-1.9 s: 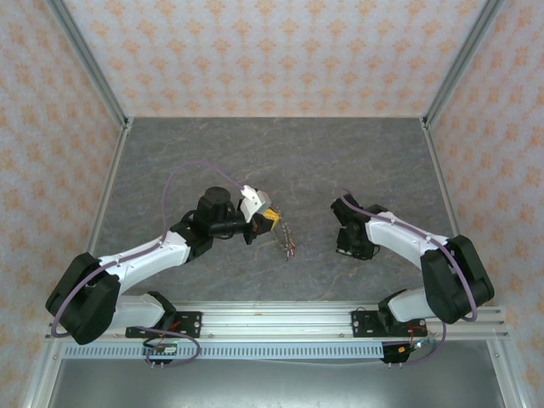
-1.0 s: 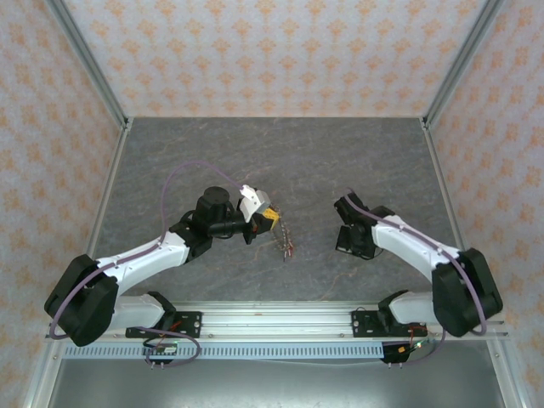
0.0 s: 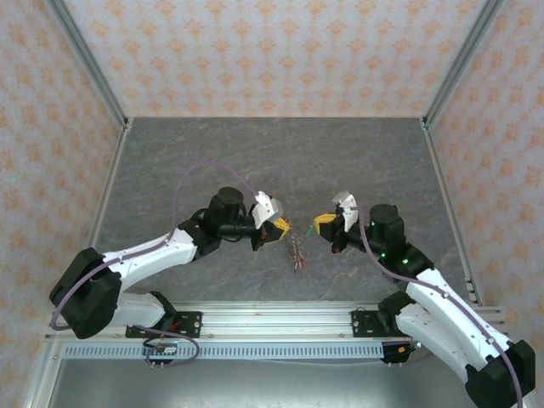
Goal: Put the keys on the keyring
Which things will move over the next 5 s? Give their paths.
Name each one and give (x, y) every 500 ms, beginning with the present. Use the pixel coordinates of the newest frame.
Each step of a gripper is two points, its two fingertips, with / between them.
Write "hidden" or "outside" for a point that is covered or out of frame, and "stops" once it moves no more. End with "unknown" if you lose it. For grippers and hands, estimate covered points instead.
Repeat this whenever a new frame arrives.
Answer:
green-capped key: (309, 231) (307, 232) (301, 234) (299, 233) (300, 232) (300, 230) (301, 231) (303, 236) (302, 240) stops
robot's right gripper: (316, 220)/(316, 220) (308, 227)/(308, 227) (302, 225)/(302, 225) (300, 226)/(300, 226) (299, 223)/(299, 223) (299, 222)/(299, 222) (303, 222)/(303, 222) (306, 228)/(310, 222) (300, 233)/(302, 226) (298, 235)/(299, 231) (301, 231)/(301, 231)

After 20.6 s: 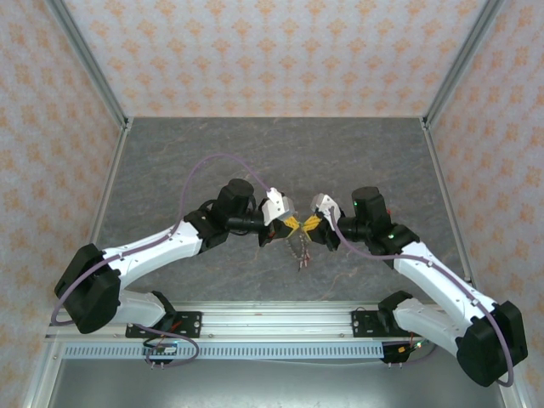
green-capped key: (303, 233) (304, 231) (305, 229) (306, 229) (305, 230) (304, 230) (303, 227) (304, 226) (304, 223) (303, 219) (303, 223)

